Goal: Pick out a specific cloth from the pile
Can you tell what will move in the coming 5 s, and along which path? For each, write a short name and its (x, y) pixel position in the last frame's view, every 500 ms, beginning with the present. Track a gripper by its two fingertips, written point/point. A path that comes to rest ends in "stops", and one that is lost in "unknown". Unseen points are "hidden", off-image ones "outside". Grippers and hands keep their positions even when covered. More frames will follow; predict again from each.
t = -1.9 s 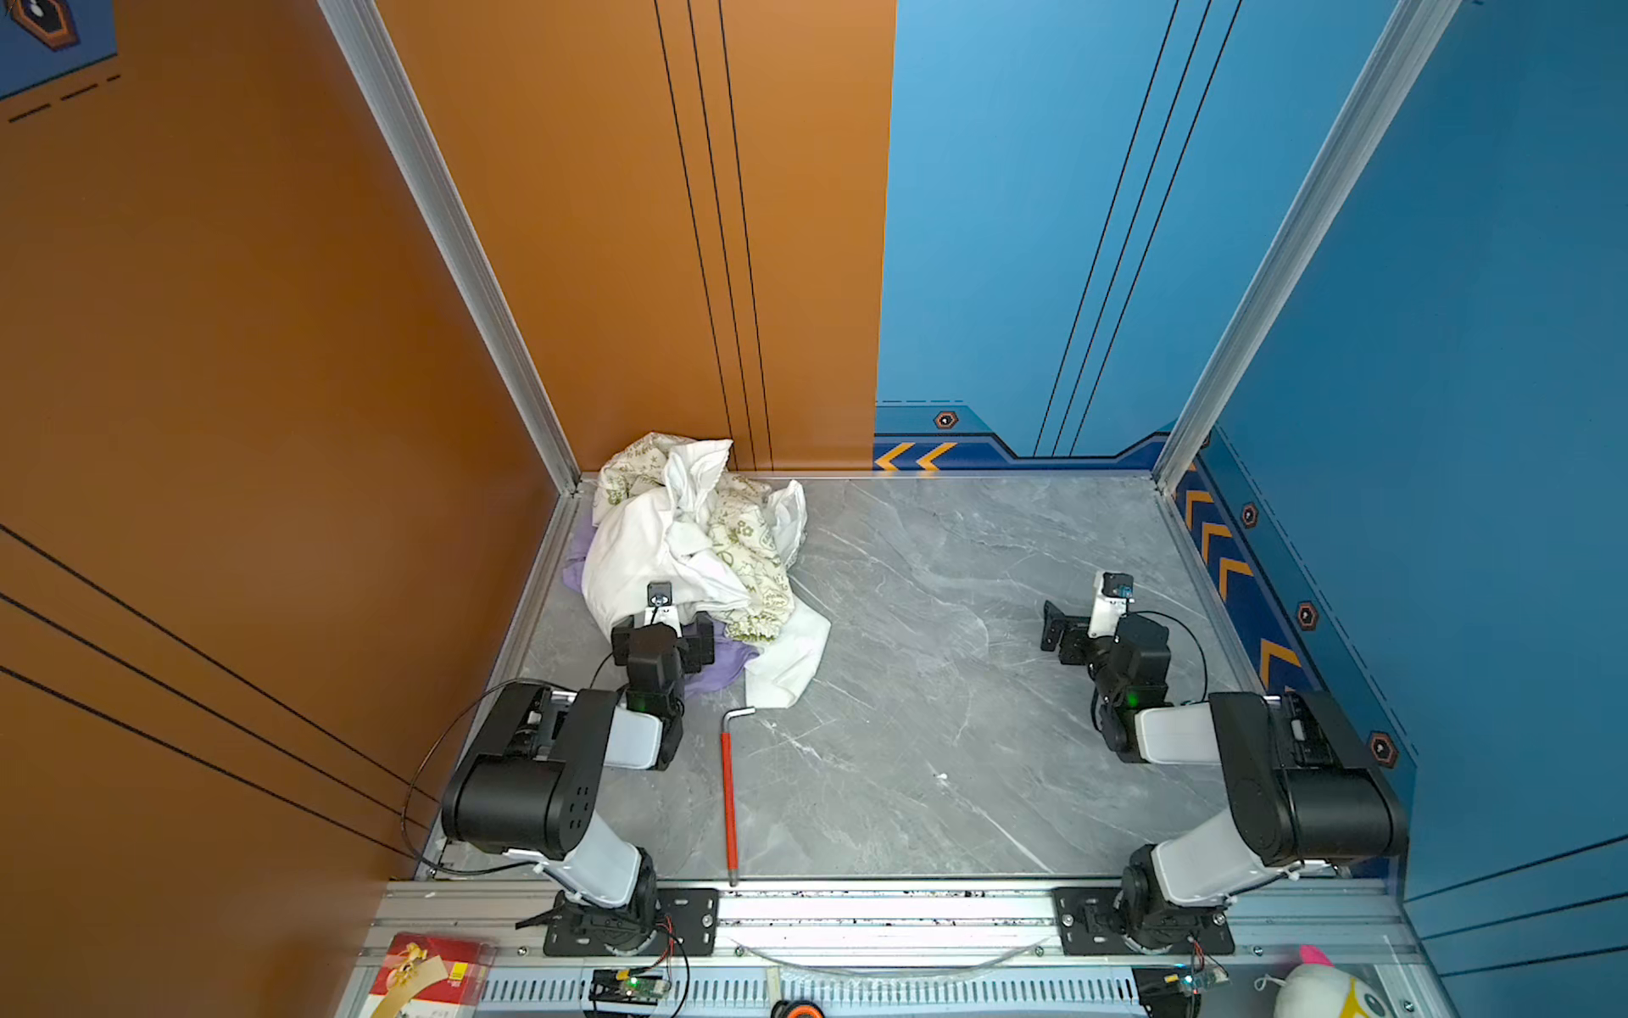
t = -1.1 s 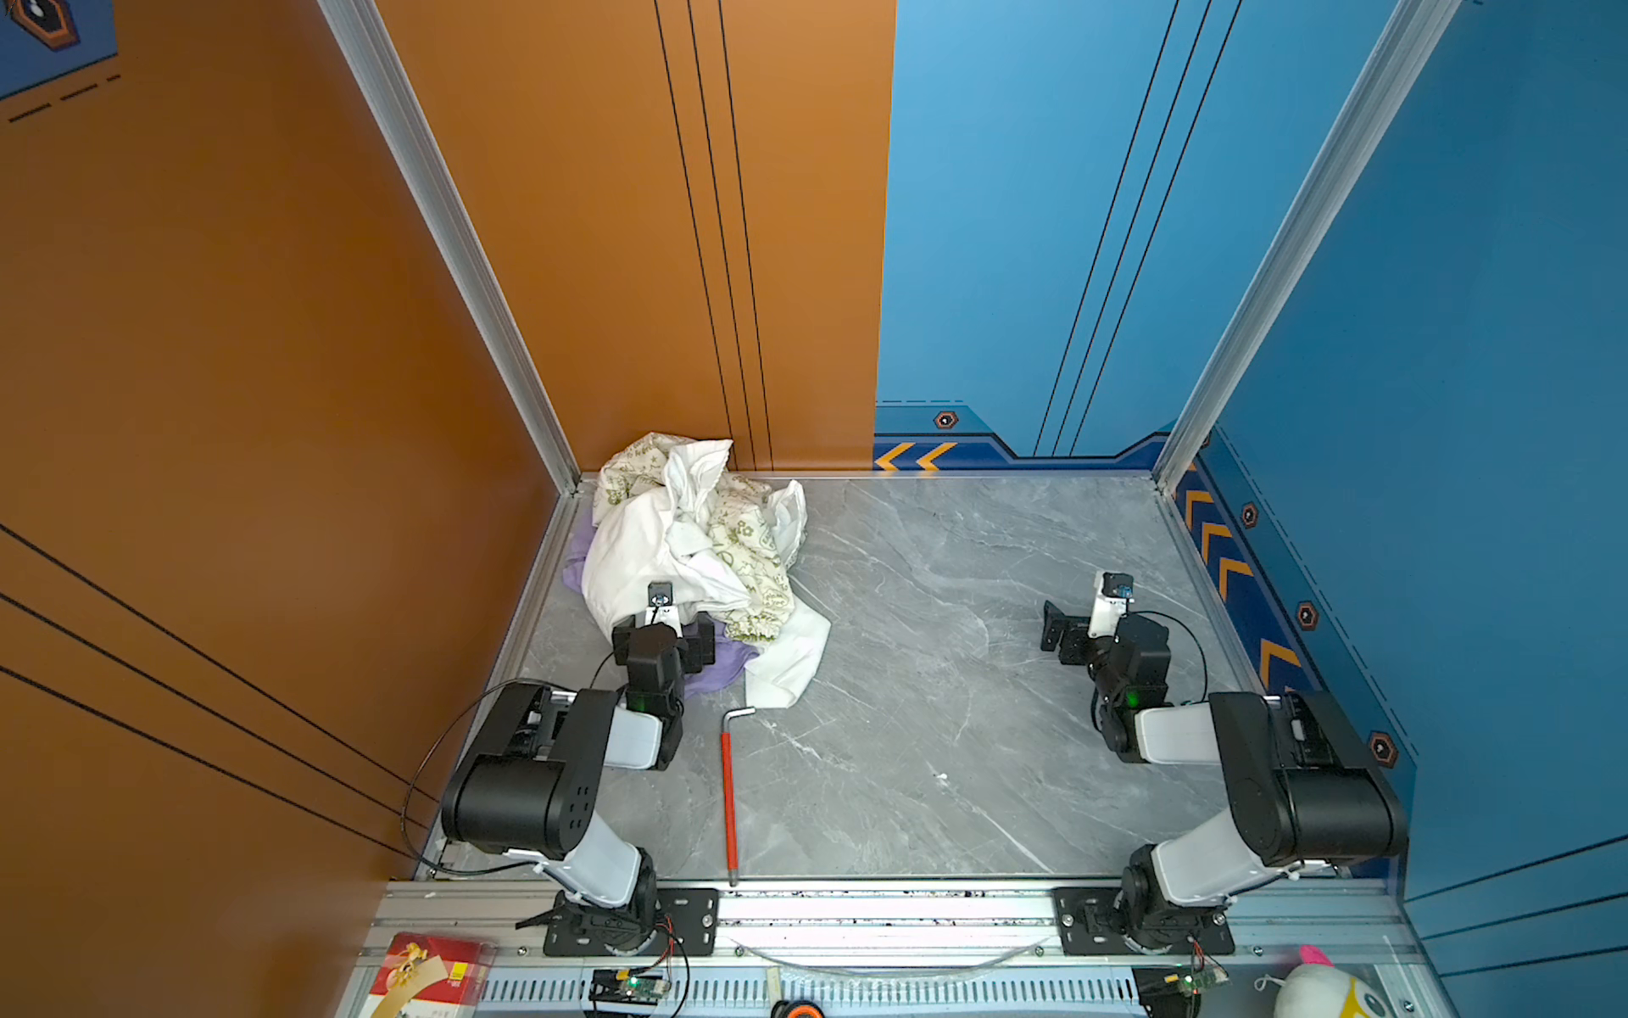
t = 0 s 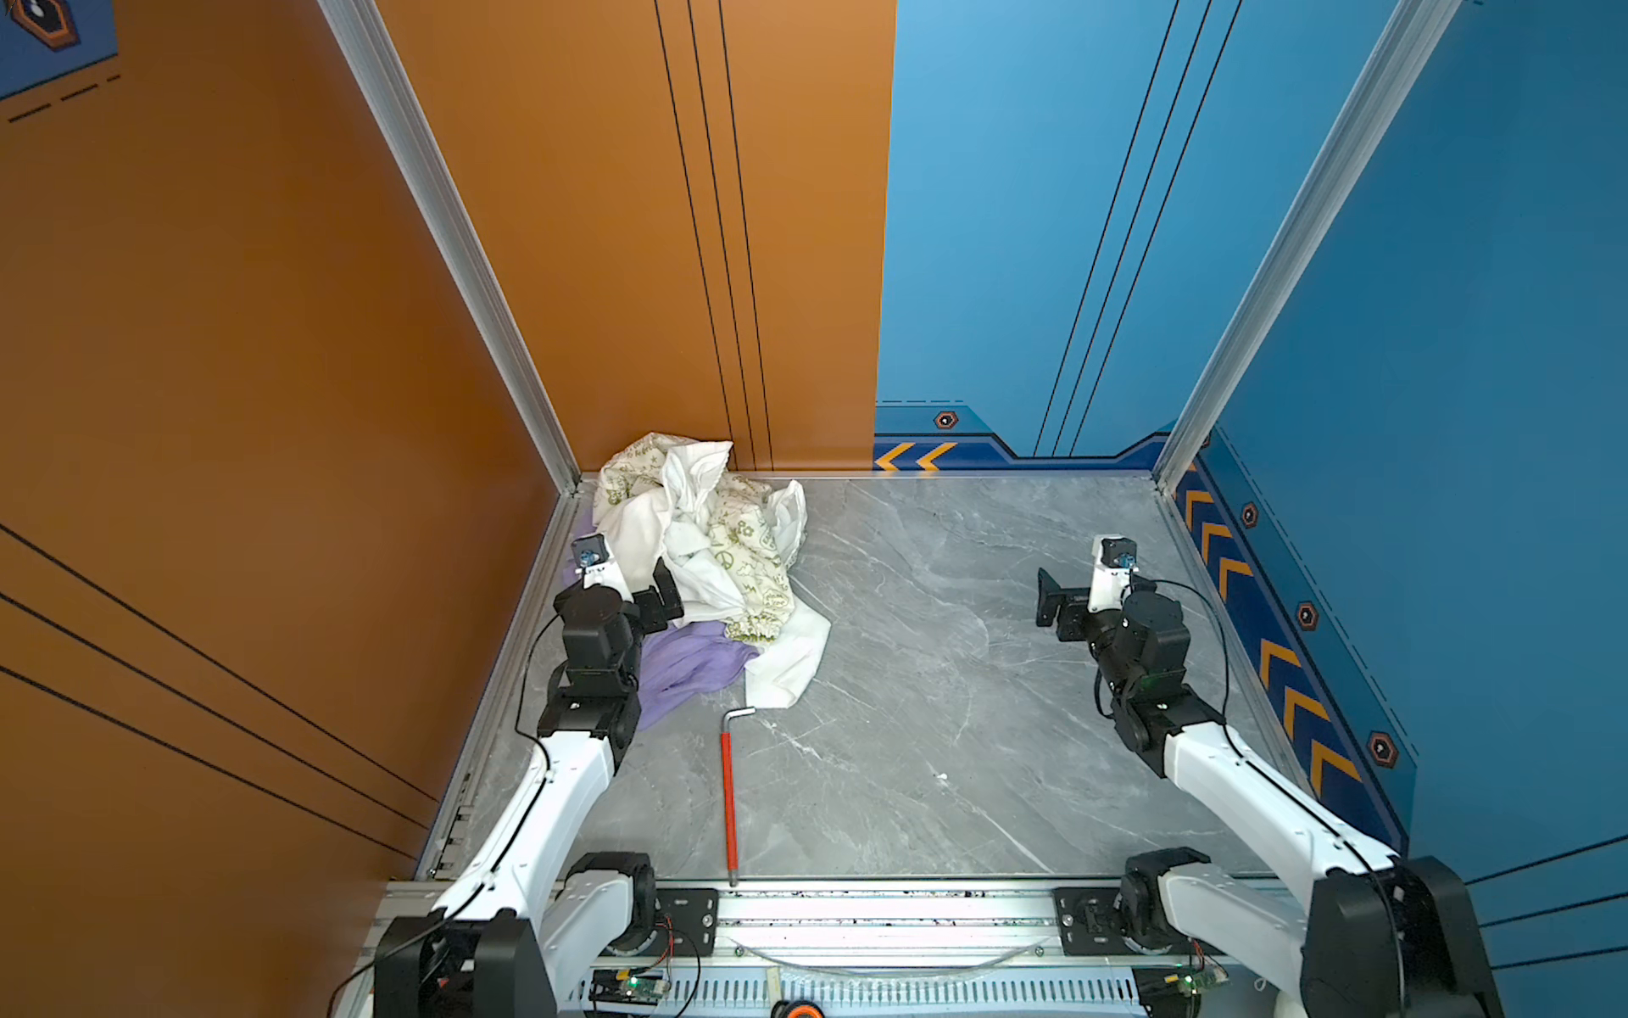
purple cloth: (661, 636) (661, 636) (661, 636) (661, 636) (661, 635) (660, 628) (658, 617) (655, 604) (649, 588) (639, 565) (626, 550)
robot's left gripper: (595, 576)/(662, 561) (618, 674)/(670, 641) (633, 715)/(662, 675) (659, 693)/(672, 665) (667, 670)/(667, 669) (656, 624)/(656, 624) (649, 591)/(649, 591) (641, 569)/(641, 568) (631, 538)/(631, 537) (617, 499)/(617, 499) (600, 479)/(600, 479)
robot's right gripper: (1042, 571)/(1110, 568) (1027, 589)/(1097, 573) (989, 629)/(1052, 605) (963, 648)/(1022, 619) stops

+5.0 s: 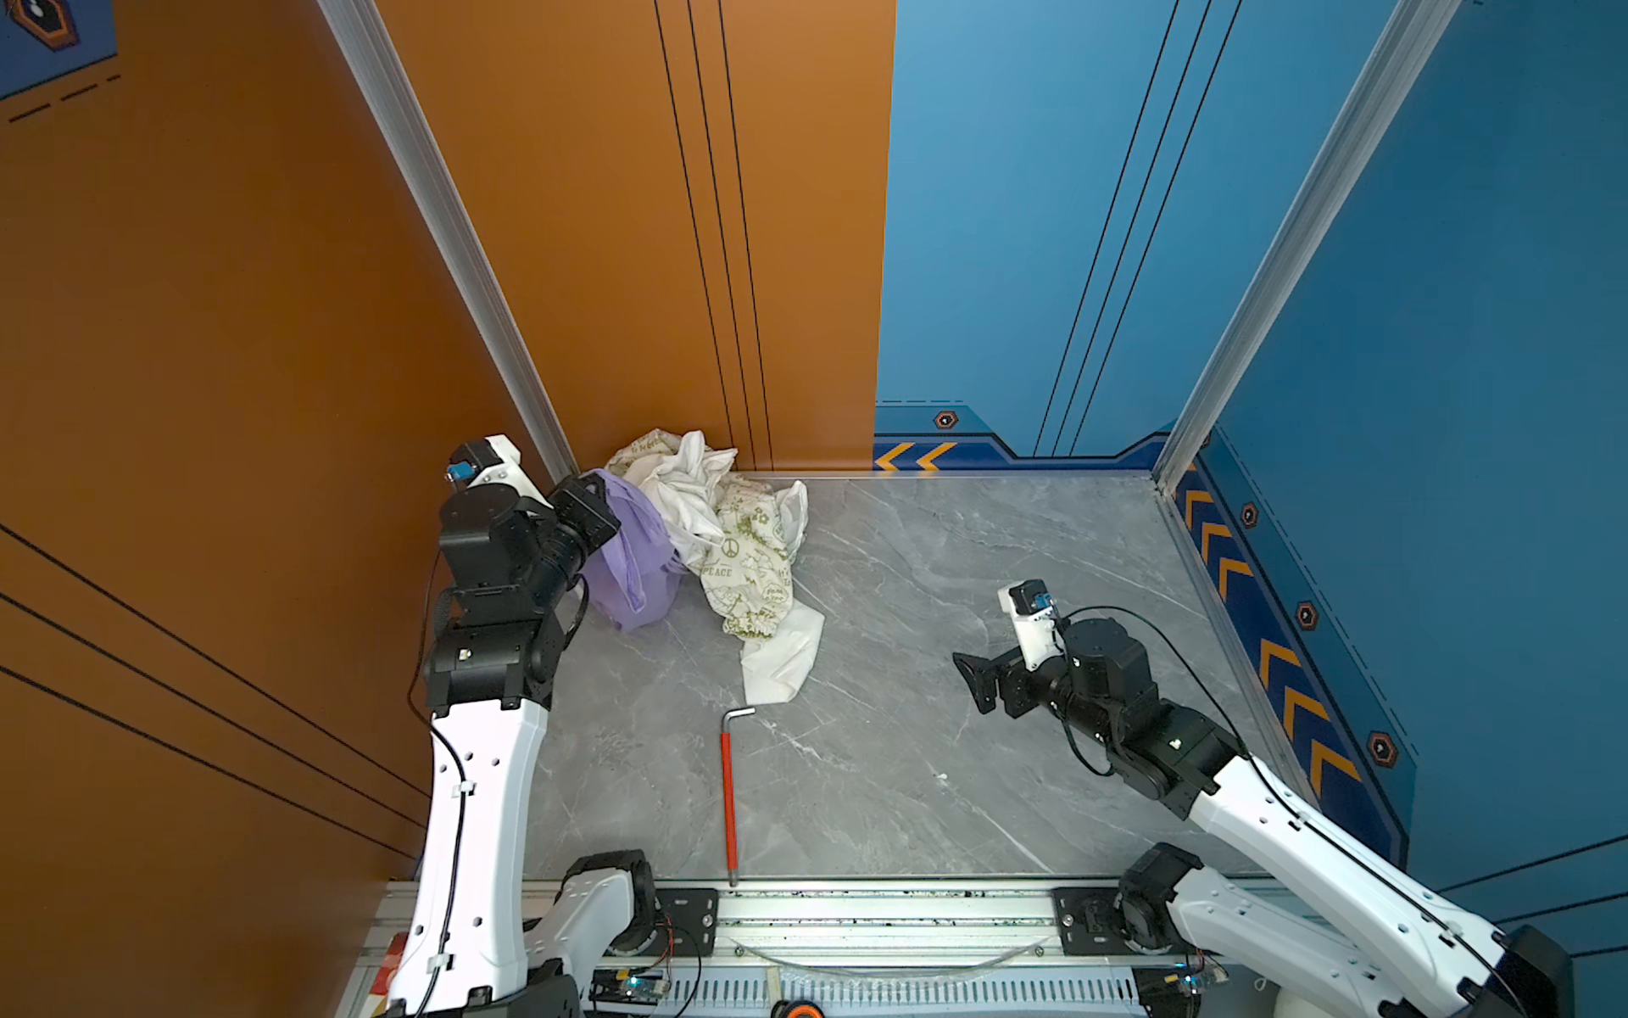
purple cloth: (626, 550) (690, 580) (754, 610) (760, 645) (784, 659) (784, 659) (784, 659) (784, 659) (772, 647) (750, 623) (739, 608)
white cloth: (695, 537) (682, 548) stops
robot's left gripper: (600, 479)/(600, 479) (606, 434)/(606, 434) (803, 495)/(804, 495) (838, 603)/(895, 618) (718, 631)/(771, 611) (709, 646)/(727, 611) (724, 637)/(730, 611) (732, 627)/(733, 622) (724, 591)/(724, 591) (711, 533)/(711, 533) (688, 485)/(688, 484)
robot's right gripper: (955, 657)/(1013, 627) (955, 657)/(1013, 627) (962, 652)/(1022, 624) (986, 637)/(1053, 614) stops

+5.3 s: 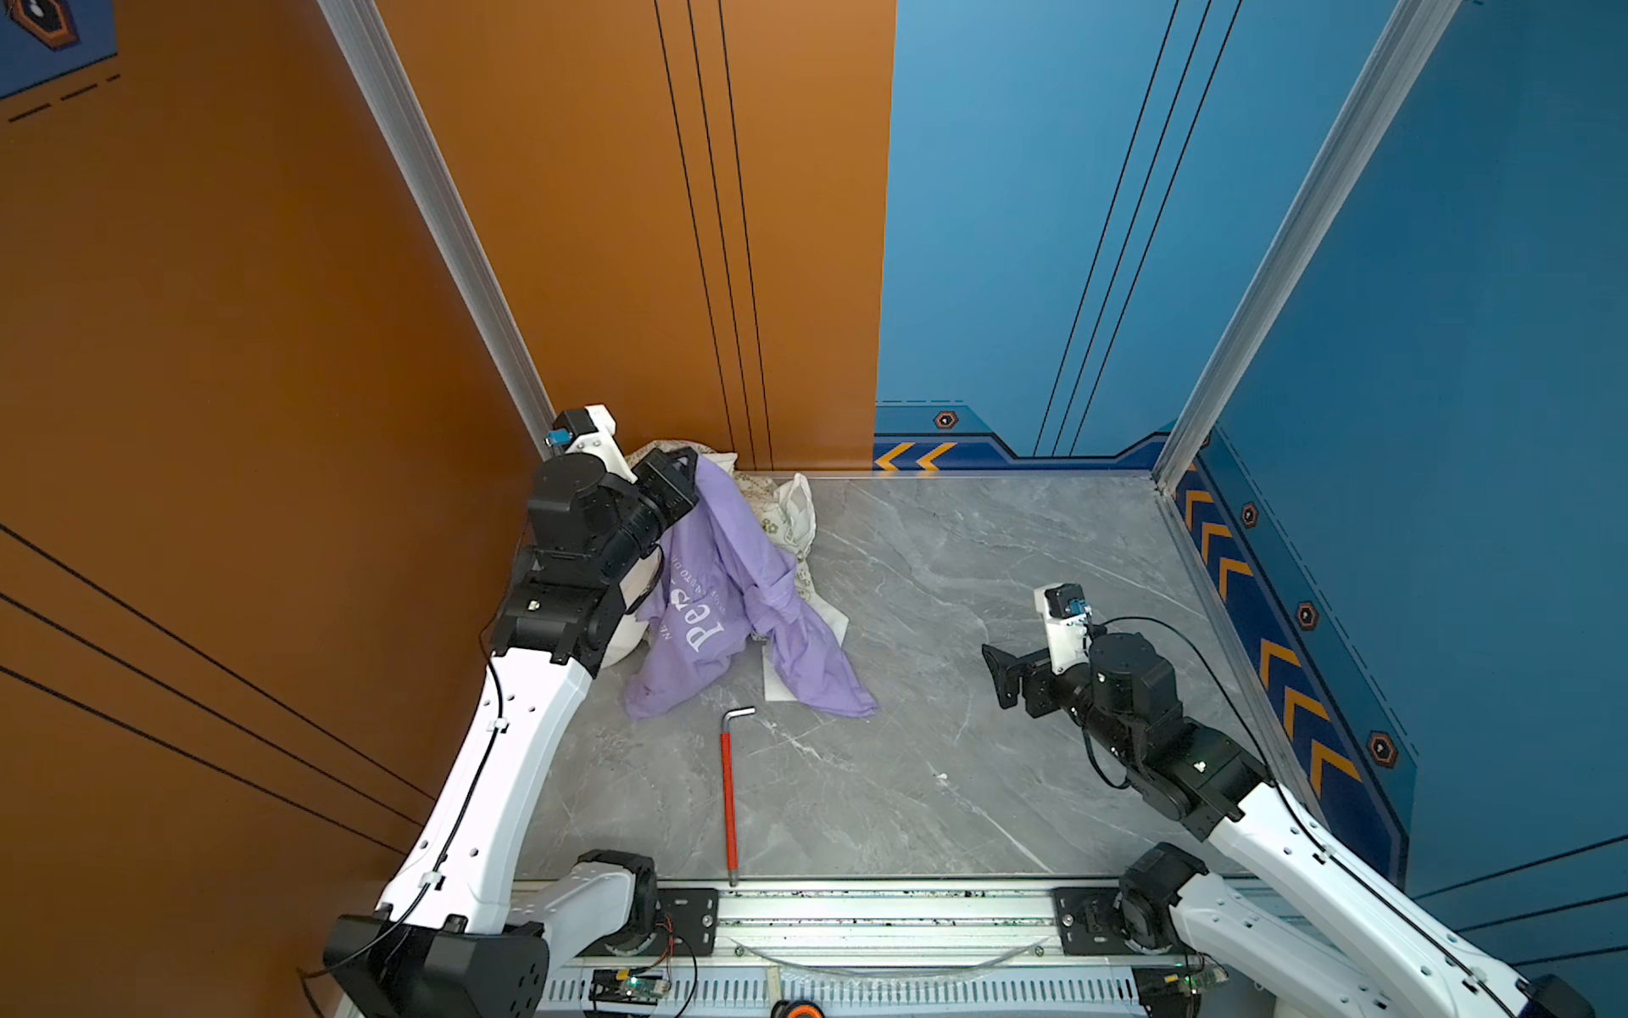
purple cloth: (733, 601) (783, 579) (851, 584) (905, 640) (898, 646) (898, 646) (898, 646) (915, 634) (969, 577) (1096, 361) (1039, 522)
robot's left gripper: (694, 453)/(694, 453) (781, 399)/(781, 399) (965, 414)/(966, 414) (918, 549)/(966, 564) (824, 568)/(883, 591) (763, 599)/(822, 614) (763, 595)/(821, 609) (754, 600)/(812, 611) (748, 600)/(805, 607) (739, 595)/(795, 601) (735, 597)/(790, 602)
robot's right gripper: (985, 648)/(1049, 626) (988, 644)/(1053, 622) (1025, 625)/(1098, 613) (1078, 620)/(1157, 623) (1015, 623)/(1084, 617) (940, 632)/(1001, 618) (923, 647)/(980, 641) (964, 649)/(966, 649) (1070, 471)/(1072, 471) (1135, 288)/(1137, 289) (1083, 495)/(1085, 496)

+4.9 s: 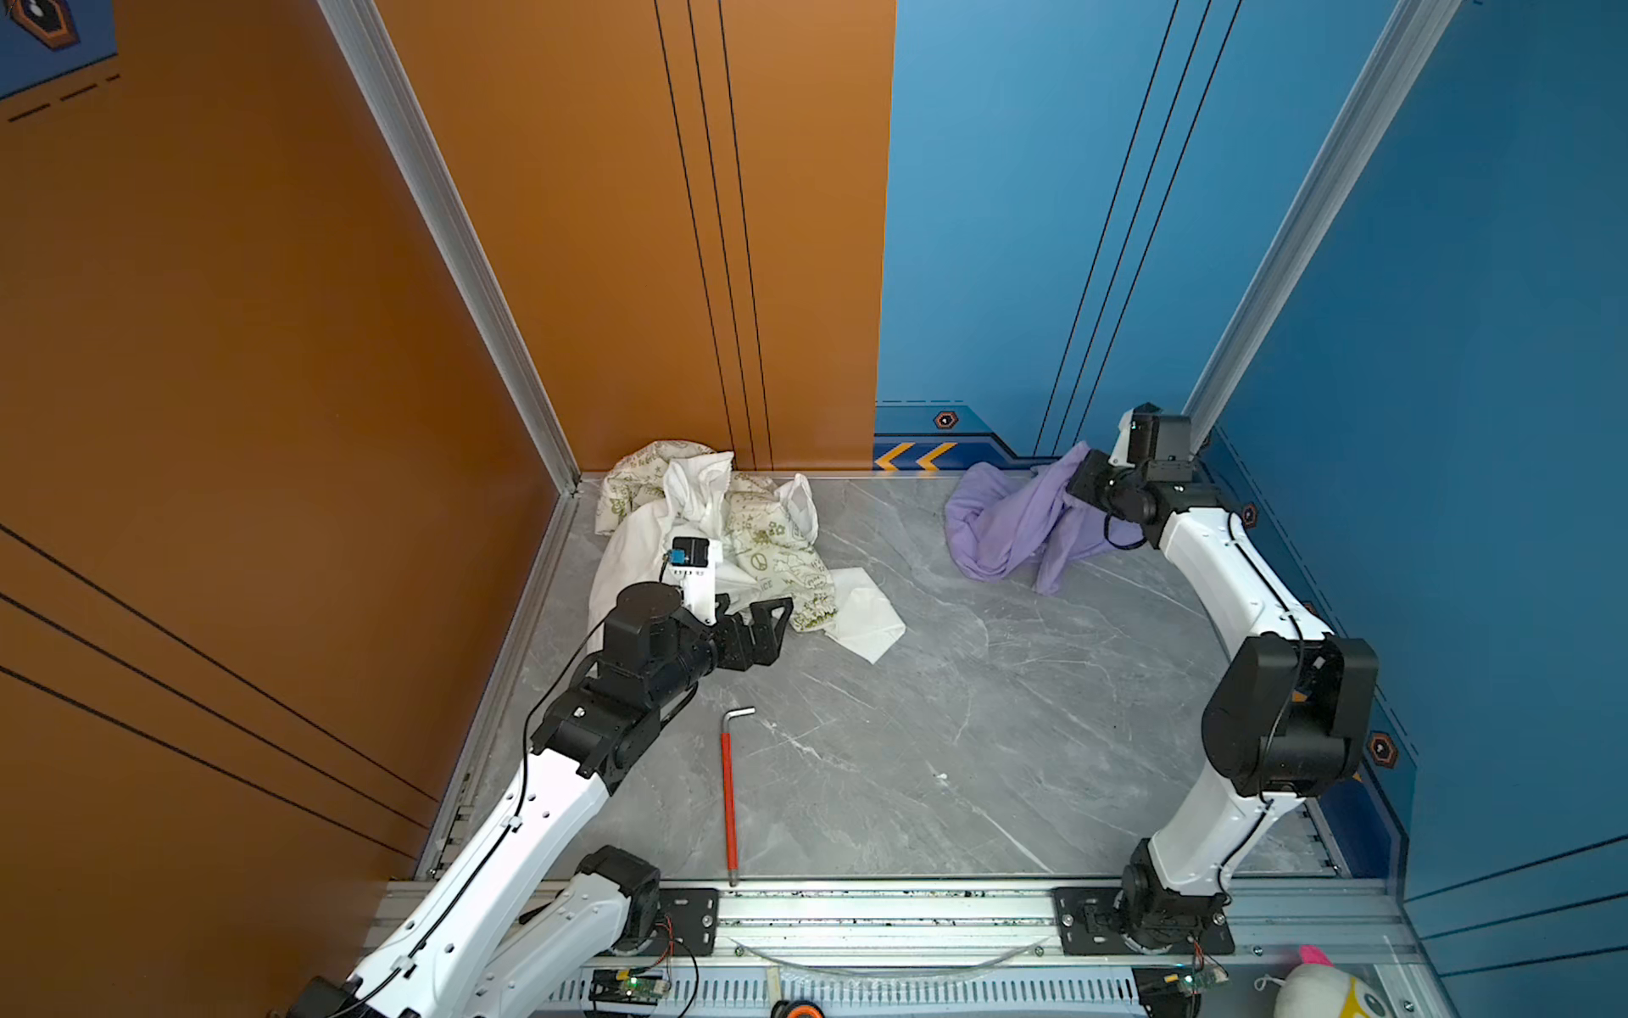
purple cloth: (1038, 519) (1047, 537) (1052, 551) (1053, 565) stops
robot's left gripper: (734, 597)/(790, 601) (734, 598)/(790, 601) (735, 594)/(790, 596) (737, 592)/(791, 594) (737, 592)/(791, 594) (735, 593)/(790, 594) (721, 598)/(778, 597) (664, 603)/(729, 597) (624, 614)/(690, 603) (622, 620)/(686, 611) (635, 623)/(696, 618)
robot's right gripper: (1081, 474)/(1083, 475) (1122, 547)/(1125, 549) (1122, 661)/(1138, 669) (1104, 609)/(1159, 646) (1049, 587)/(1103, 616) (1047, 644)/(1101, 674) (1053, 630)/(1105, 663) (1090, 566)/(1147, 594) (1075, 618)/(1135, 634) (1056, 621)/(1117, 627) (1046, 615)/(1105, 618)

